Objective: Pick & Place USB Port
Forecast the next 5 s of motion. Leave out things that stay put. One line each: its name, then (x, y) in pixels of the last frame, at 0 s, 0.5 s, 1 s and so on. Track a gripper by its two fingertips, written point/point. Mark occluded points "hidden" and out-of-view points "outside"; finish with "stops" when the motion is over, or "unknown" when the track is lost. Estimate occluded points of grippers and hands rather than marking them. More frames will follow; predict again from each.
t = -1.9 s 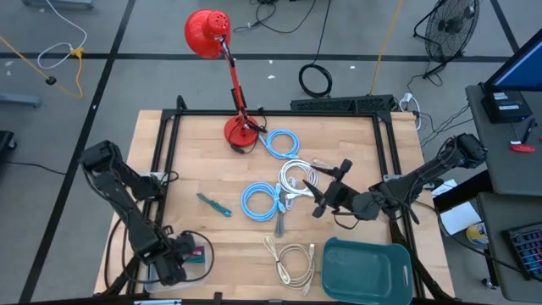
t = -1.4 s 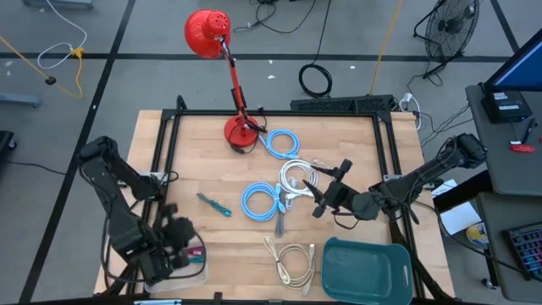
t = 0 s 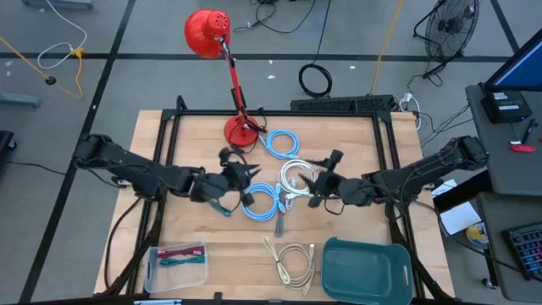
beige coiled cable: (324, 180) (324, 180) (324, 180) (324, 180) (324, 180) (327, 184) (331, 187) (332, 187) (332, 182) (332, 174) (342, 181)
robot's left gripper: (260, 164)/(262, 167) (250, 152)/(252, 155) (253, 148)/(255, 151) (259, 154)/(261, 157) (262, 172)/(263, 175) (262, 178)/(263, 181) stops
robot's right gripper: (298, 174)/(303, 161) (309, 183)/(311, 171) (311, 166)/(315, 154) (312, 158)/(316, 147) (315, 190)/(316, 180) (322, 199)/(322, 189) (326, 205)/(327, 194) (327, 208)/(327, 197) (326, 201)/(327, 195) (330, 184)/(330, 181) (341, 200)/(341, 198)

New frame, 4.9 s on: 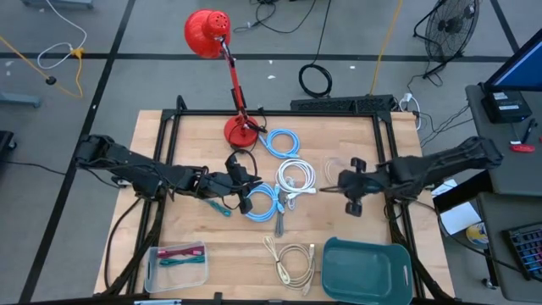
beige coiled cable: (340, 175) (353, 208) (353, 226) (354, 244) (354, 262) (357, 265) (352, 270) stops
robot's right gripper: (338, 191)/(338, 190) (358, 227)/(358, 225) (370, 263)/(369, 261) (370, 283)/(369, 281) (368, 286)/(367, 284) (367, 287)/(366, 284) (368, 288)/(366, 281) (347, 259)/(345, 250) (332, 197)/(332, 188) (309, 204)/(308, 196) (307, 237)/(303, 229)

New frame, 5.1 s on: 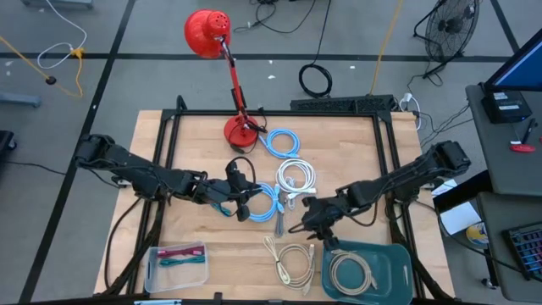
cream bundled cable: (276, 258) (276, 258) (276, 258) (276, 258) (276, 258) (275, 258) (274, 255) (273, 249) stops
robot's right gripper: (306, 239)/(303, 231) (296, 235)/(293, 227) (294, 242)/(290, 234) (295, 251)/(292, 243) (288, 251)/(287, 243) (289, 258)/(288, 251) (288, 252)/(286, 244) (288, 243)/(287, 235) (291, 244)/(290, 237) stops

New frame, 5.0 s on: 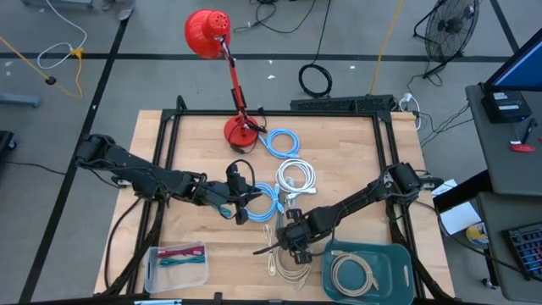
beige coiled cable: (294, 263) (293, 258) (313, 239) (333, 220) (352, 249) (348, 265) (350, 266) (352, 267) (354, 268) stops
robot's left gripper: (262, 190)/(262, 194) (261, 190)/(262, 194) (261, 190)/(262, 194) (261, 191)/(262, 194) (261, 190)/(262, 194) (263, 179)/(264, 183) (265, 175)/(265, 179) (265, 175)/(265, 179) (266, 175)/(266, 179) (265, 178)/(266, 181) (260, 192)/(261, 195)
robot's right gripper: (292, 245)/(291, 240) (289, 236)/(289, 234) (287, 200)/(288, 198) (345, 194)/(346, 193) (369, 231)/(371, 229) (366, 249)/(367, 247) (368, 250)/(370, 249) (368, 253)/(373, 249) (352, 237)/(357, 231) (328, 203)/(333, 196) (304, 207)/(306, 200)

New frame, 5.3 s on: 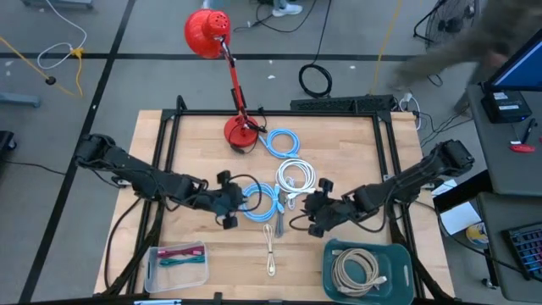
robot's left gripper: (247, 197)/(247, 201) (218, 190)/(218, 193) (212, 197)/(211, 202) (230, 191)/(229, 203) (261, 211)/(261, 222) (272, 235)/(269, 243) (275, 219)/(275, 224) (280, 215)/(284, 219) (278, 228)/(282, 231) (283, 224)/(288, 227) (284, 225)/(284, 225)
robot's right gripper: (301, 209)/(302, 202) (299, 208)/(300, 201) (299, 210)/(300, 203) (299, 212)/(301, 206) (299, 212)/(301, 205) (300, 212)/(302, 206) (316, 195)/(320, 189) (328, 179)/(332, 174) (326, 182)/(330, 176) stops

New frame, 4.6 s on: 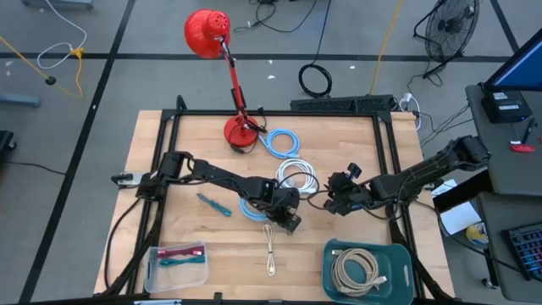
gray bundled cable: (286, 214) hidden (288, 224) (288, 225) (288, 225) (288, 225) (288, 225) (288, 225) (288, 225) hidden hidden
robot's left gripper: (284, 222)/(288, 225) (284, 227)/(284, 227) (287, 235)/(287, 235) (284, 221)/(284, 221) (292, 205)/(288, 216) (292, 213)/(284, 222) (300, 208)/(301, 215) (257, 191)/(258, 194) (227, 165)/(228, 165) (212, 141)/(214, 142) (210, 136)/(213, 137)
robot's right gripper: (324, 184)/(328, 178) (324, 185)/(328, 179) (323, 185)/(327, 179) (323, 186)/(327, 180) (343, 174)/(348, 169) (350, 165)/(355, 162) (346, 172)/(351, 168) (324, 189)/(327, 184) (311, 193)/(314, 188) (305, 214)/(309, 208) (300, 246)/(305, 242)

